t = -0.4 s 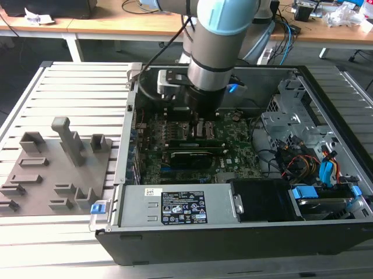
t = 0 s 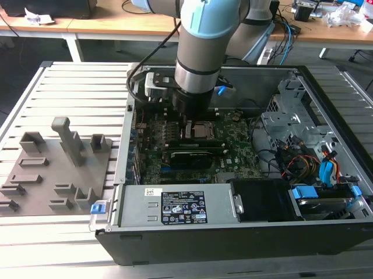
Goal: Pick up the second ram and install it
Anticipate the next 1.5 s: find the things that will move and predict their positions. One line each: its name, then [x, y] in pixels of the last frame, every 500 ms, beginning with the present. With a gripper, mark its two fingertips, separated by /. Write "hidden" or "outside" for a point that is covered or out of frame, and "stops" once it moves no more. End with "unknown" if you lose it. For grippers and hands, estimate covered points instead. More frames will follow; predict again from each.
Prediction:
robot gripper: [183, 140]/[185, 137] [182, 141]/[184, 137] [186, 138]/[188, 135] [194, 134]/[196, 130]

